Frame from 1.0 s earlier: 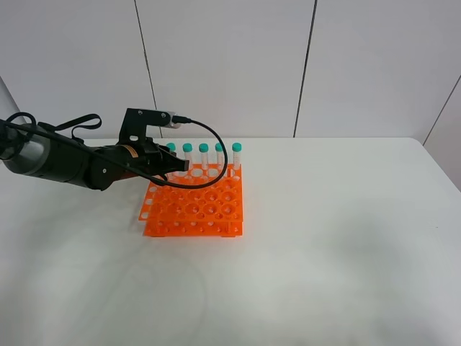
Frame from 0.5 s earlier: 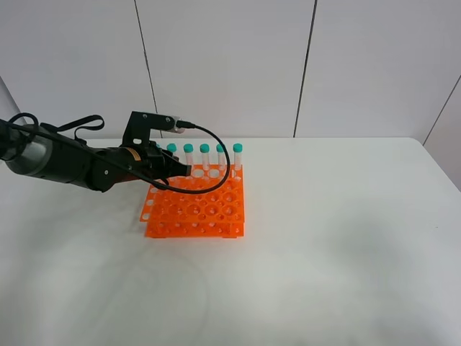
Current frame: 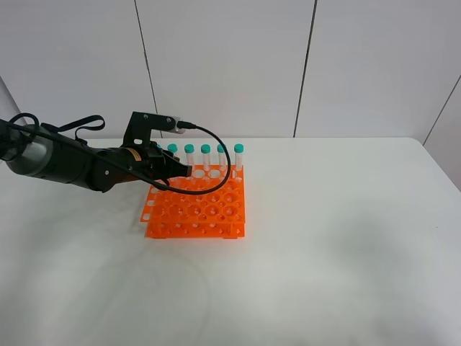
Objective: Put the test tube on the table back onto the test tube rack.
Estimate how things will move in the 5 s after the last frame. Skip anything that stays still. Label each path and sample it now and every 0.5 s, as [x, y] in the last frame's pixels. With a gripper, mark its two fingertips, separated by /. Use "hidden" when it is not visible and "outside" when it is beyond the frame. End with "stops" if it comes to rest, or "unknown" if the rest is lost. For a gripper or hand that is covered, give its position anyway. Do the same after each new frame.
black robot gripper: [190, 172]/[188, 168] [191, 171]/[184, 163] [191, 169]/[184, 161] [188, 157]/[183, 150] [175, 141]/[171, 134] [135, 128]/[131, 125] [91, 131]/[86, 127] [70, 141]/[66, 136] outside outside outside

